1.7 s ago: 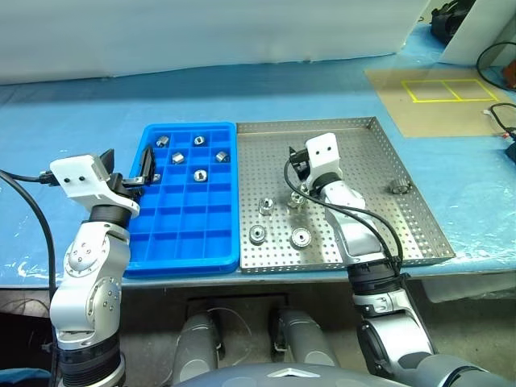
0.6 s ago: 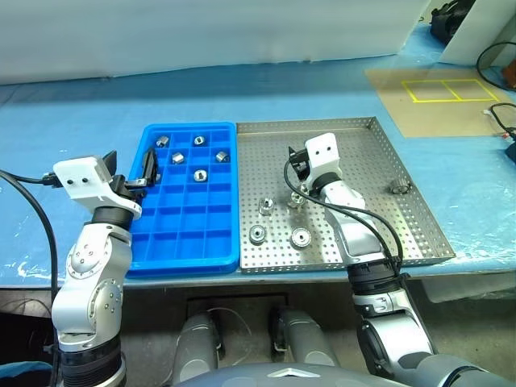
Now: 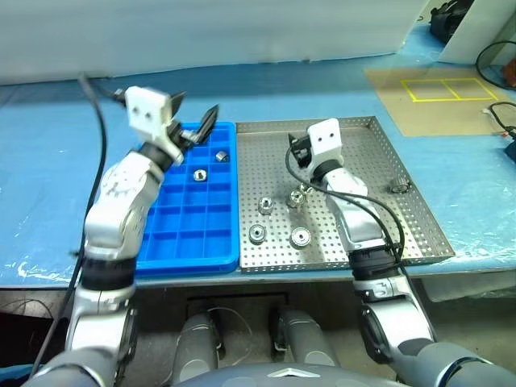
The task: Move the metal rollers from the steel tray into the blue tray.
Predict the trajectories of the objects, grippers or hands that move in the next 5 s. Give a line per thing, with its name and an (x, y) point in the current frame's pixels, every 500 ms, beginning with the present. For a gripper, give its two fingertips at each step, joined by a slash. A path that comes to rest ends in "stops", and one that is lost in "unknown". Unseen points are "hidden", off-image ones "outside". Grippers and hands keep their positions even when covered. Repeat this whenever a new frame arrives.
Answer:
metal roller: (265, 206) (257, 208) (244, 209) (229, 211) (223, 213) (221, 213) (225, 193) (145, 181) (107, 201) (128, 212) (139, 218)
metal roller: (257, 234) (251, 235) (239, 238) (225, 241) (220, 243) (218, 243) (222, 243) (224, 240) (258, 235) (266, 234) (264, 235)
metal roller: (300, 237) (293, 237) (282, 236) (268, 235) (263, 235) (261, 235) (265, 235) (267, 234) (302, 238) (311, 239) (310, 239)
metal roller: (296, 198) (287, 198) (272, 197) (256, 197) (250, 198) (247, 198) (252, 197) (255, 197) hidden hidden hidden
metal roller: (305, 189) (296, 188) (281, 187) (264, 186) (258, 187) (255, 187) (259, 186) (263, 185) hidden hidden hidden
left gripper: (185, 92)/(218, 105) (235, 147)/(249, 168) (258, 188)/(259, 216) (241, 203)/(235, 229) (229, 206)/(221, 227) (230, 207)/(223, 225) (234, 188)/(229, 205) (151, 170)/(157, 189) (105, 190)/(123, 200) (125, 202)/(143, 211) (130, 206)/(152, 217)
right gripper: (289, 133)/(316, 131) (303, 164)/(320, 152) (306, 189)/(316, 171) (298, 199)/(308, 181) (296, 199)/(308, 182) (292, 201)/(304, 183) (282, 198)/(294, 180) (262, 198)/(270, 177) (244, 194)/(250, 173) stops

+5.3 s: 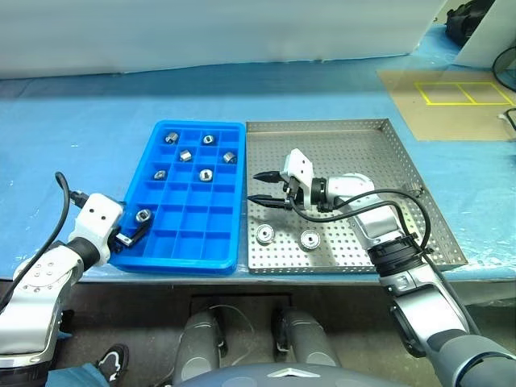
metal roller: (143, 216) (143, 217) hidden hidden hidden hidden hidden (93, 257) (124, 235) (155, 213) hidden
metal roller: (264, 235) (264, 235) (255, 235) (240, 237) (232, 239) (229, 239) (251, 222) (209, 214) (183, 198) (157, 182) (182, 185)
metal roller: (310, 239) (308, 239) (299, 238) (284, 234) (274, 234) (272, 234) (272, 234) (271, 234) (295, 238) (318, 242) (316, 241)
metal roller: hidden (302, 202) (291, 200) (274, 197) (263, 195) (260, 195) (260, 196) (259, 196) (287, 198) (315, 201) (313, 201)
metal roller: hidden hidden (300, 189) (282, 185) (272, 184) (268, 185) (268, 185) (267, 185) hidden hidden hidden
left gripper: (125, 202)/(153, 217) (191, 163)/(210, 190) (226, 180)/(232, 206) (245, 211)/(236, 235) (244, 226)/(227, 250) (236, 230)/(225, 248) (257, 212)/(247, 231) (218, 205)/(211, 225) (185, 189)/(187, 204) (152, 173)/(164, 184) (175, 177)/(190, 187)
right gripper: (248, 198)/(252, 177) (263, 193)/(268, 172) (280, 195)/(288, 176) (289, 202)/(300, 184) (289, 204)/(302, 186) (288, 203)/(299, 185) (286, 204)/(298, 186) (272, 195)/(281, 175) (257, 198)/(262, 176) (242, 200)/(244, 177) (247, 200)/(249, 177)

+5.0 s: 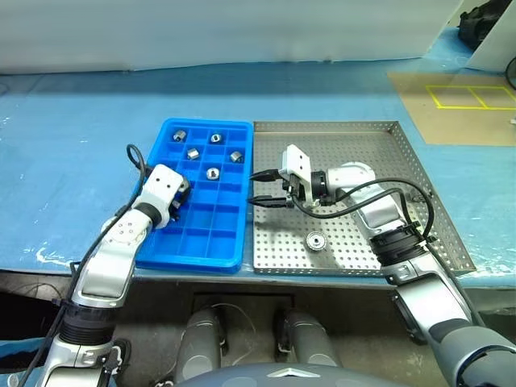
metal roller: (182, 185) hidden hidden hidden (104, 244) (104, 244) (110, 241) hidden (121, 230) (162, 205) (169, 202)
metal roller: (316, 241) (311, 239) (304, 237) (284, 234) (259, 231) (259, 233) (261, 222) (254, 172) (160, 175) (148, 222) (148, 236)
metal roller: (313, 201) (307, 200) (298, 198) (286, 197) hidden hidden hidden (240, 197) (257, 195) (293, 197) (300, 200)
metal roller: hidden hidden (304, 188) (296, 186) hidden (251, 185) (252, 185) hidden (264, 183) (300, 189) hidden
left gripper: (175, 177)/(190, 187) (207, 184)/(218, 205) (249, 195)/(251, 225) (283, 200)/(276, 233) (282, 214)/(270, 244) (274, 222)/(264, 253) (276, 218)/(272, 237) (267, 163)/(267, 183) (166, 157)/(181, 168) (150, 208)/(167, 218) (151, 221)/(169, 230)
right gripper: (247, 200)/(249, 177) (272, 203)/(276, 181) (302, 205)/(309, 184) (324, 214)/(333, 194) (323, 219)/(335, 199) (319, 213)/(331, 193) (316, 210)/(328, 191) (299, 202)/(310, 181) (269, 199)/(275, 178) (261, 203)/(264, 182) (262, 209)/(264, 186)

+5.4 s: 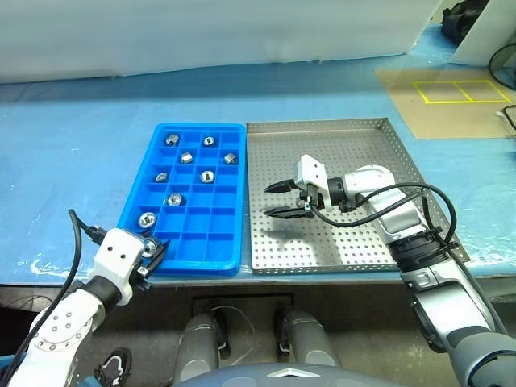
metal roller: (148, 248) (159, 244) (166, 244) (164, 245) (161, 245) (159, 246) (160, 246) (160, 246) (160, 246) (160, 246) hidden
metal roller: (306, 202) (306, 203) (306, 204) (302, 202) (296, 198) (285, 198) (265, 196) (264, 196) (264, 196) (264, 195) (263, 177)
metal roller: hidden hidden (316, 192) (311, 189) (303, 186) (290, 185) (276, 187) (275, 187) (275, 186) (275, 186) (273, 173)
left gripper: (152, 231)/(170, 240) (176, 201)/(200, 215) (213, 171)/(235, 186) (231, 157)/(252, 173) (232, 150)/(253, 166) (232, 147)/(253, 162) (231, 147)/(253, 163) (230, 147)/(252, 162) (229, 148)/(250, 163) (228, 149)/(249, 164) (227, 140)/(249, 154)
right gripper: (263, 213)/(264, 190) (271, 205)/(274, 184) (281, 195)/(287, 176) (290, 192)/(297, 174) (295, 198)/(302, 179) (291, 203)/(298, 184) (272, 202)/(277, 181) (249, 197)/(255, 176) (251, 199)/(255, 181) (252, 200)/(255, 186) (253, 178)/(254, 170)

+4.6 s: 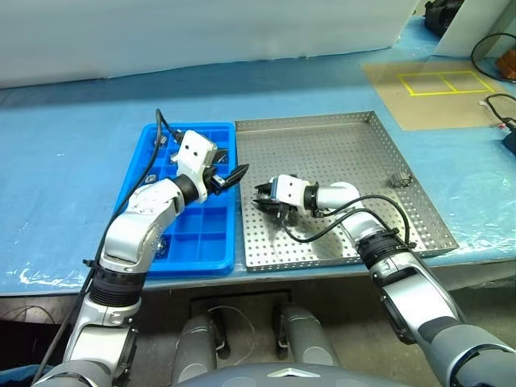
metal roller: (264, 195) (262, 172) (260, 144) (257, 119) (254, 114) (249, 120) (248, 121) (241, 132) (241, 140) (228, 128) (225, 118)
metal roller: (275, 185) (272, 170) (268, 151) (264, 135) (259, 131) (255, 135) (254, 135) (248, 146) (248, 154) (234, 141) (231, 132)
left gripper: (228, 149)/(249, 164) (226, 137)/(249, 150) (224, 121)/(249, 132) (224, 105)/(249, 118) (245, 136)/(264, 152) (244, 129)/(266, 143) (245, 127)/(266, 136) (241, 141)/(259, 149) (242, 150)/(259, 157) (227, 137)/(244, 143) (223, 128)/(240, 134)
right gripper: (252, 201)/(255, 187) (254, 170)/(254, 165) (255, 134)/(255, 137) (256, 102)/(254, 114) (251, 98)/(251, 109) (244, 102)/(243, 114) (243, 102)/(242, 115) (241, 102)/(244, 112) (241, 100)/(245, 108) (249, 115)/(263, 101) (224, 135)/(244, 113)

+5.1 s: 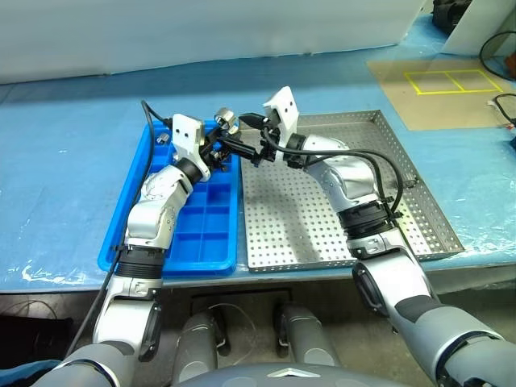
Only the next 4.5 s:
metal roller: hidden hidden hidden hidden hidden hidden (122, 233) (112, 241) stops
metal roller: hidden hidden hidden hidden hidden hidden (149, 208) (139, 214) hidden hidden
metal roller: (225, 117) (225, 119) (226, 121) (239, 95) (249, 77) (270, 113) (300, 177) stops
metal roller: (231, 131) (231, 133) (231, 136) (237, 142) (242, 145) (252, 159) (268, 182) (260, 194) (272, 173) (247, 196)
left gripper: (223, 127)/(240, 132) (223, 129)/(241, 135) (223, 132)/(241, 139) (230, 137)/(247, 143) (236, 140)/(252, 147) (247, 153)/(261, 162) (264, 174)/(274, 187) (260, 187)/(265, 202) (267, 164)/(280, 177) (258, 172)/(273, 191)
right gripper: (218, 139)/(239, 117) (215, 130)/(233, 113) (216, 123)/(229, 114) (229, 97)/(244, 89) (240, 81)/(254, 69) (260, 119)/(273, 105) (291, 181)/(302, 168) (291, 181)/(305, 164) (283, 185)/(298, 165) (281, 182)/(297, 162)

